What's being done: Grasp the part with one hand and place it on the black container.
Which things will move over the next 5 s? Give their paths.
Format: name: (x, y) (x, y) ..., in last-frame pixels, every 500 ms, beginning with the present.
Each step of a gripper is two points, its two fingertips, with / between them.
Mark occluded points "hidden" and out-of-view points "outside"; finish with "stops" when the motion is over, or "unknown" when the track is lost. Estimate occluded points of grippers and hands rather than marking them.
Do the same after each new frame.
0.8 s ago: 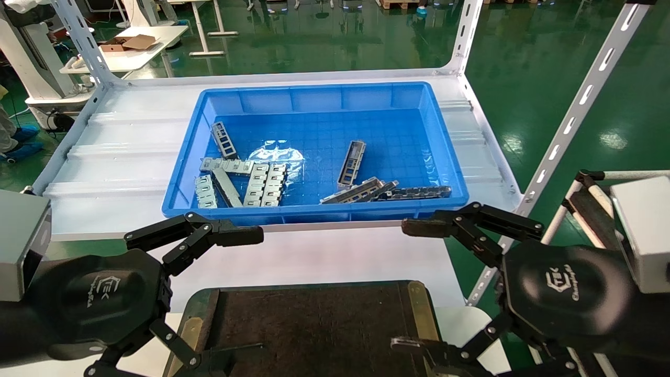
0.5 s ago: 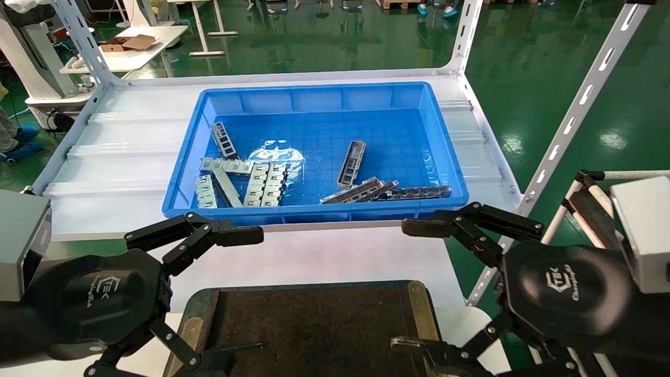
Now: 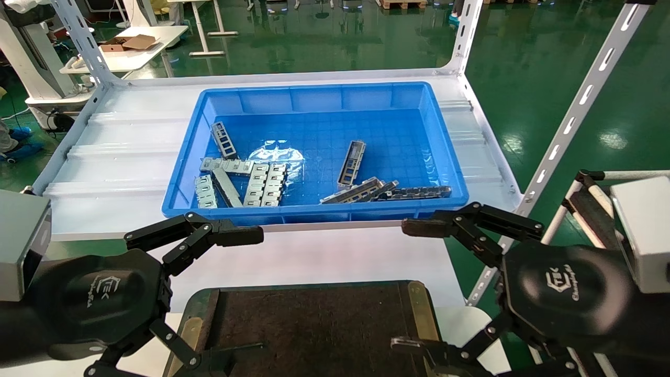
slotted metal part: (352, 163) (352, 163) (352, 163) (352, 163) (352, 163) (352, 163) (352, 163) (352, 163) (359, 155) (377, 137) (395, 119)
robot's left gripper: (230, 335)/(234, 236) (233, 332)/(236, 234) (272, 272)/(263, 199) (339, 185)/(313, 146) (366, 157)/(336, 134) (357, 163)/(326, 145) (354, 168)/(323, 151) (352, 167)/(327, 154) (346, 163)/(334, 157) (357, 139)/(349, 135) (381, 130)/(373, 123)
robot's right gripper: (416, 336)/(420, 243) (416, 336)/(420, 243) (416, 336)/(420, 243) (416, 336)/(420, 243) (416, 336)/(420, 243) (416, 336)/(420, 243) (415, 334)/(419, 244) (407, 320)/(411, 252) (400, 298)/(403, 268) (399, 286)/(400, 279) (399, 285)/(400, 280)

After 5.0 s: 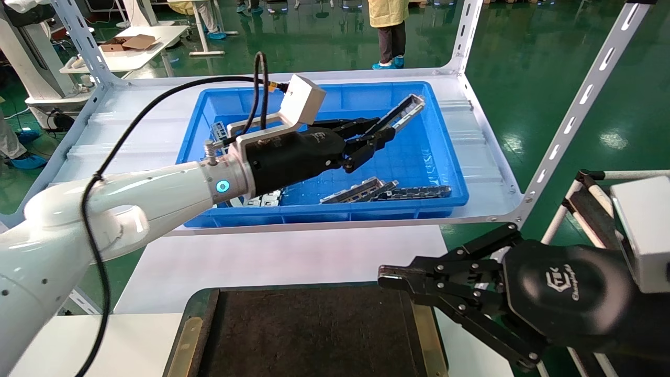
slotted metal part: (395, 119) (419, 200) (390, 316) (363, 328) (349, 319) (334, 310) (334, 315) (337, 317) stops
robot's left gripper: (381, 130)/(373, 123) (389, 213)/(383, 203) (373, 311)/(366, 302) (354, 325)/(345, 322) (339, 312)/(331, 312) (331, 318)/(323, 319) (329, 325)/(321, 326) (331, 327)/(322, 328) (335, 321)/(319, 322) (354, 309)/(326, 305) (376, 344)/(342, 326)
robot's right gripper: (399, 285)/(400, 280) (399, 285)/(400, 280) (399, 285)/(400, 280) (399, 285)/(400, 280) (399, 285)/(400, 280) (399, 285)/(400, 280) (399, 285)/(400, 280) (399, 285)/(400, 280) (400, 294)/(402, 272) (405, 316)/(409, 255) (414, 332)/(418, 245)

